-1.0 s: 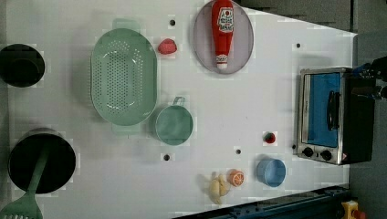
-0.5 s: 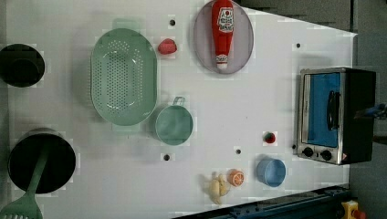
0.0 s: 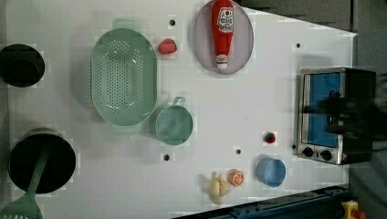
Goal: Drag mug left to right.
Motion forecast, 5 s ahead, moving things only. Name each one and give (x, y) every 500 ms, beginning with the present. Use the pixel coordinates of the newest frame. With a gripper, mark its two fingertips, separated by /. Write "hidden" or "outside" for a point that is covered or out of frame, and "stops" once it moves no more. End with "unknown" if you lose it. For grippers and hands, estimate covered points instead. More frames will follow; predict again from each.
green mug: (174, 124) (174, 124) (174, 124) (174, 124) (175, 127) (179, 129) (196, 124) (213, 120) (228, 121) (240, 122) (253, 122)
robot gripper: (327, 129)/(303, 109) (213, 140)/(210, 136) (193, 140)/(191, 136) (177, 140)/(175, 137) (183, 138)/(181, 135) (191, 134)/(188, 132) (207, 126)/(204, 124) (224, 121)/(221, 119) (238, 123)/(234, 121) (251, 123)/(247, 122) (263, 123)/(259, 123)

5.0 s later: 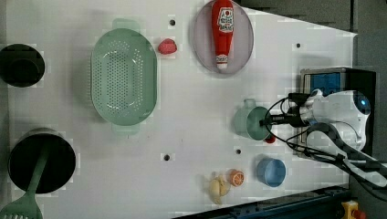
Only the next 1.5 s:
robot gripper: (264, 123)/(260, 123) (270, 124)/(267, 124) (290, 115)/(286, 112) (354, 106)/(343, 83)

